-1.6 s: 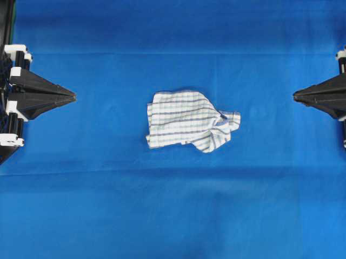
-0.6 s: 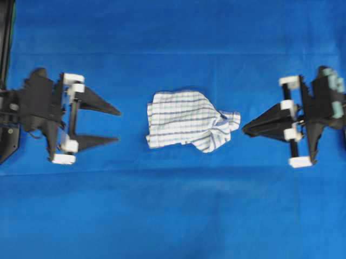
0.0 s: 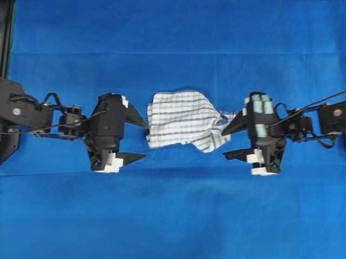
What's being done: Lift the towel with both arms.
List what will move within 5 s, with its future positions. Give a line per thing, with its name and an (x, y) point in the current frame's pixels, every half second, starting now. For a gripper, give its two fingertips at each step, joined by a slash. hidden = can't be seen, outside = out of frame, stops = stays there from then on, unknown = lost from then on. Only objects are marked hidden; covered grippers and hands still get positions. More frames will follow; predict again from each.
striped white towel: (189, 121) (189, 119) (188, 119) (189, 121) (199, 115) (198, 107) (197, 110) (172, 136) (164, 144) stops
robot's left gripper: (151, 125)/(147, 160) (154, 120)/(153, 152) (157, 133)/(157, 135) (152, 122)/(152, 125) (135, 90)/(135, 94) (132, 85)/(132, 89) (134, 98)/(134, 104) (134, 77)/(129, 125) (136, 81)/(131, 128) (148, 116)/(145, 152) (153, 139)/(152, 171)
robot's right gripper: (226, 161)/(223, 129) (219, 155)/(218, 125) (216, 144)/(216, 134) (217, 135)/(217, 123) (231, 109)/(230, 94) (233, 102)/(232, 86) (233, 102)/(232, 85) (234, 119)/(232, 68) (229, 121)/(227, 72) (218, 153)/(214, 113) (208, 173)/(205, 139)

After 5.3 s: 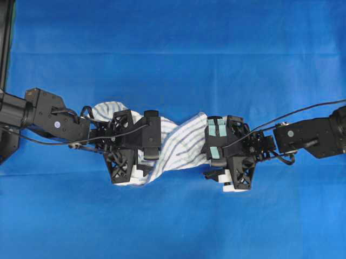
striped white towel: (164, 144) (164, 141) (161, 140) (168, 130) (181, 114) (185, 108) (188, 118) (185, 131) (182, 135) stops
robot's left gripper: (155, 141)/(154, 172) (152, 153)/(152, 159) (151, 154)/(151, 157) (155, 139)/(155, 143) (150, 106)/(150, 110) (153, 101)/(153, 106) (153, 104)/(153, 111) (152, 86)/(148, 137) (150, 120)/(146, 165) (146, 139)/(144, 176) (147, 144)/(146, 178)
robot's right gripper: (206, 179)/(203, 146) (204, 164)/(204, 153) (204, 162)/(203, 151) (213, 143)/(212, 128) (232, 106)/(232, 89) (235, 102)/(236, 84) (235, 106)/(236, 81) (235, 120)/(236, 67) (226, 146)/(225, 101) (226, 161)/(226, 125) (219, 169)/(219, 135)

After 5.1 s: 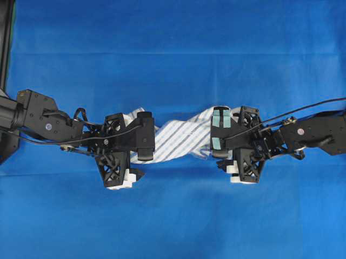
striped white towel: (182, 135) (182, 135) (180, 132) (184, 128) (189, 126) (190, 125) (192, 124) (203, 138) (211, 151) (203, 154) (202, 152)
robot's left gripper: (146, 143)/(146, 176) (140, 152)/(140, 155) (143, 145)/(143, 148) (136, 124)/(136, 128) (132, 105)/(132, 110) (131, 104)/(131, 108) (133, 112)/(132, 123) (135, 97)/(132, 139) (137, 112)/(134, 151) (154, 131)/(151, 164) (160, 147)/(158, 177)
robot's right gripper: (218, 167)/(219, 134) (218, 155)/(218, 145) (220, 147)/(220, 136) (234, 120)/(234, 107) (238, 100)/(239, 85) (239, 100)/(240, 85) (239, 104)/(240, 89) (238, 125)/(240, 73) (235, 135)/(236, 87) (216, 164)/(216, 127) (215, 172)/(216, 139)

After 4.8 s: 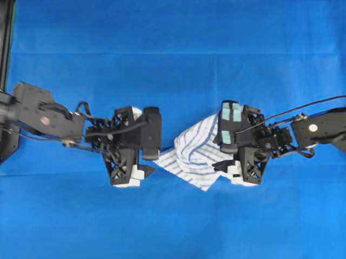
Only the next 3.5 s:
striped white towel: (202, 152) (202, 152) (202, 150) (202, 143) (204, 124) (204, 106) (200, 121) (197, 133)
robot's left gripper: (160, 141)/(158, 172) (163, 147)/(161, 176) (158, 155)/(158, 157) (157, 150)/(157, 153) (142, 132)/(142, 136) (140, 115)/(140, 118) (141, 116)/(141, 120) (138, 89)/(131, 141)
robot's right gripper: (215, 170)/(216, 136) (215, 174)/(215, 142) (214, 165)/(214, 151) (217, 153)/(217, 138) (226, 128)/(227, 110) (227, 109)/(229, 88) (228, 110)/(229, 88) (227, 124)/(230, 71)

